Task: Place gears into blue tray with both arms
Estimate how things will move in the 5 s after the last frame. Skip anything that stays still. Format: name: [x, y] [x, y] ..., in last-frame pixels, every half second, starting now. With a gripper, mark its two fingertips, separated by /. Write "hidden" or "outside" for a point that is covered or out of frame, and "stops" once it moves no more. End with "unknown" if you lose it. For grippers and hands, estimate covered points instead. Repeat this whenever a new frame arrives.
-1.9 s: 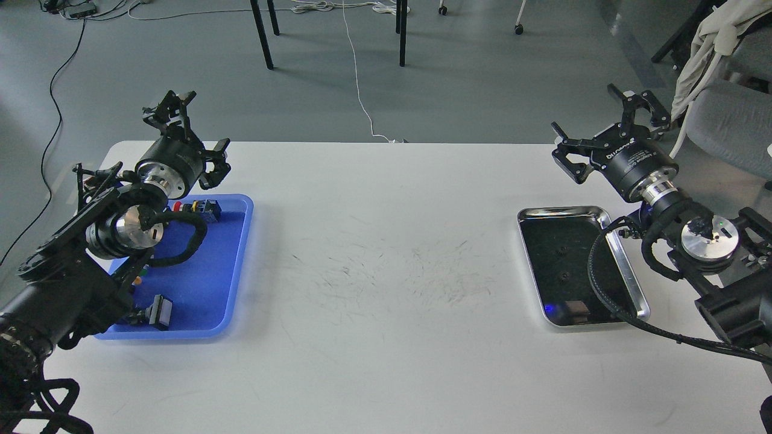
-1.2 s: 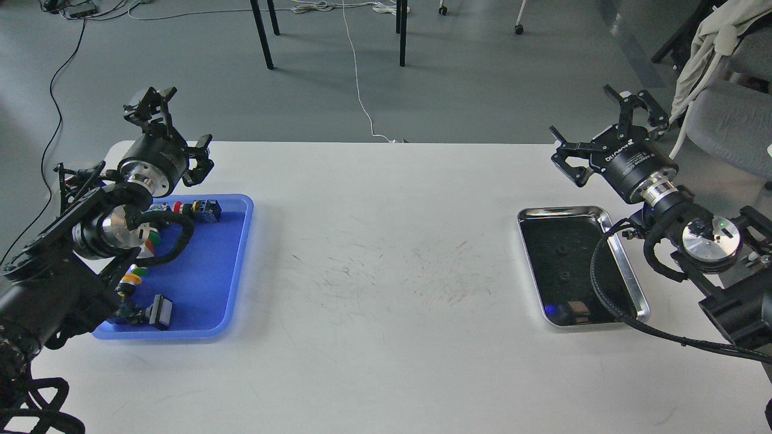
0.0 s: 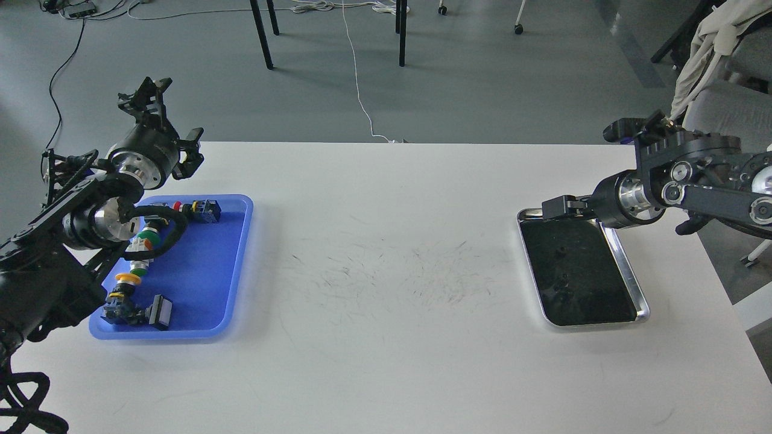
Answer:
small black gear: [562, 251] [562, 251] [562, 251] [559, 251] [547, 244] [532, 234] [438, 200] [384, 203] [370, 242] [370, 265] [349, 258]
robot's left gripper: [165, 83]/[196, 128] [172, 78]/[204, 123] [170, 76]/[202, 121] [170, 77]/[202, 122] [169, 76]/[201, 121] [166, 75]/[198, 121] [162, 74]/[194, 120] [161, 68]/[194, 114] stops
robot's right gripper: [546, 213]/[594, 214] [538, 245]/[583, 243] [534, 249]/[577, 247] [540, 252]/[577, 251] [554, 250]/[568, 250] [544, 239]/[544, 239] [474, 190]/[475, 190] [376, 208]/[376, 209] [370, 255]/[371, 255] [367, 272]/[381, 277] [361, 257]/[396, 272]

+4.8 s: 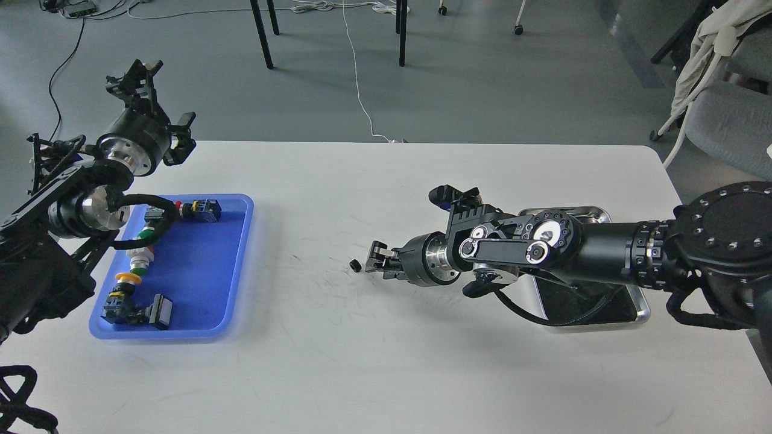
small black gear: [355, 265] [339, 247] [327, 233] [320, 226] [312, 219] hidden [316, 222] [316, 223] [317, 223] [314, 213] [284, 216]
robot's left gripper: [155, 66]/[188, 112] [157, 68]/[188, 115] [168, 73]/[193, 120] [238, 92]/[232, 132] [309, 196]/[271, 195] [325, 207]/[287, 199] [333, 216]/[298, 205] [334, 224]/[303, 213] [329, 226]/[311, 219] [319, 221]/[314, 220] [292, 173]/[287, 171]
robot's right gripper: [364, 264]/[390, 274] [348, 192]/[384, 216] [426, 60]/[425, 112] [674, 79]/[620, 111] [663, 110]/[611, 140] stops

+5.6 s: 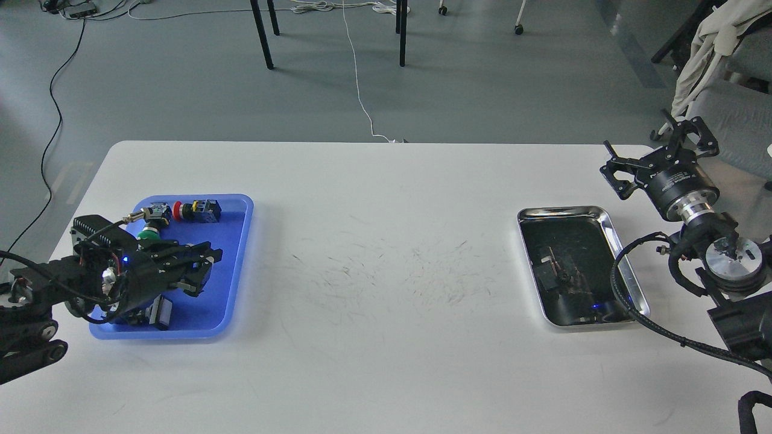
small black gear: [217, 254] [206, 255] [200, 254] [197, 254] [197, 254] [197, 254] hidden hidden hidden hidden hidden
small black gear: [562, 277] [562, 277] [562, 277] [562, 277] [562, 277] [562, 277] [562, 277] hidden [562, 277] [557, 276] [552, 250]
robot's left gripper: [217, 252]/[213, 249] [203, 253]/[197, 249] [219, 254]/[183, 234] [238, 152]/[200, 153] [273, 28]/[274, 79] [258, 78]/[268, 127] [253, 82]/[263, 130] [244, 80]/[252, 128] stops
robot's right gripper: [661, 112]/[609, 140] [663, 111]/[610, 140] [661, 108]/[609, 138] [662, 106]/[609, 135] [614, 71]/[572, 118] [534, 225]/[572, 240] [565, 269]/[609, 268] [548, 274]/[587, 270] [556, 280]/[578, 277] [555, 275]/[566, 273] [560, 272]/[560, 272]

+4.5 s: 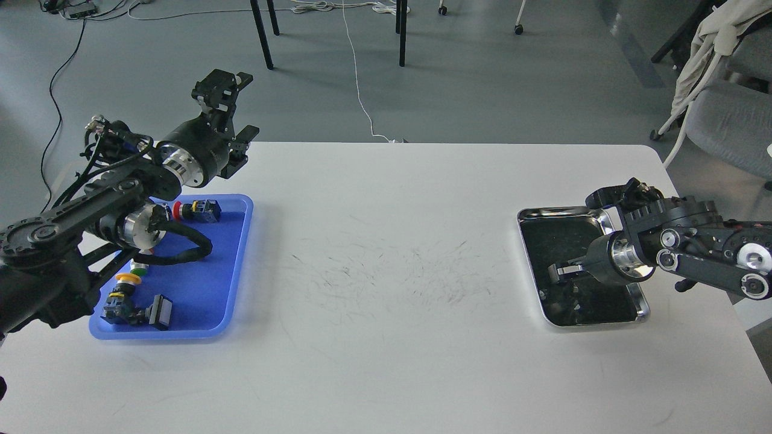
small black gear: [556, 276] [552, 248] [471, 236] [349, 236] [355, 263] [356, 286] stops
robot's left gripper: [243, 78]/[252, 126] [243, 78]/[251, 126] [243, 78]/[251, 126] [243, 76]/[251, 125] [243, 75]/[251, 123] [241, 74]/[249, 122] [241, 76]/[249, 124] [242, 74]/[249, 122] [274, 99]/[260, 138] [376, 247]/[339, 227] [377, 285]/[343, 258]
robot's right gripper: [557, 275]/[564, 274] [559, 269]/[560, 269] [491, 205]/[491, 205] [350, 238]/[351, 239] [348, 266]/[349, 266] [355, 285]/[362, 287] [348, 276]/[386, 288] [330, 214]/[366, 238] [557, 55]/[537, 109] [713, 149]/[660, 177] [659, 170]/[612, 197]

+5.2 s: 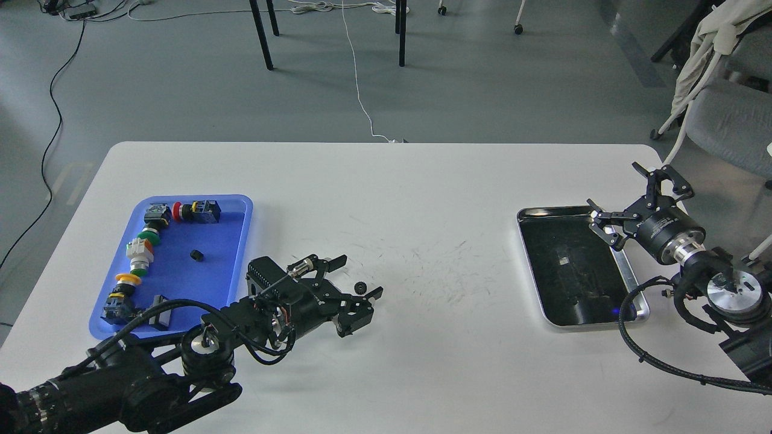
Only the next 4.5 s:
small black gear: [361, 288] [358, 287] [355, 285] [320, 248] [216, 251] [198, 272] hidden hidden [188, 276] [188, 276]
robot's left gripper: [381, 291]/[348, 263] [378, 294]/[355, 275] [365, 291]/[362, 288] [326, 240]/[324, 239] [216, 250]/[213, 249] [200, 271]/[191, 268] [205, 273]/[166, 263] [212, 253]/[173, 246] [233, 192]/[196, 193] [208, 94]/[214, 139]
robot's right gripper: [631, 165]/[590, 198] [609, 147]/[571, 185] [611, 143]/[573, 181] [617, 137]/[578, 176] [621, 126]/[581, 165] [621, 127]/[582, 167] [621, 128]/[581, 167] [621, 127]/[581, 167] [621, 115]/[581, 156] [617, 88]/[572, 130]

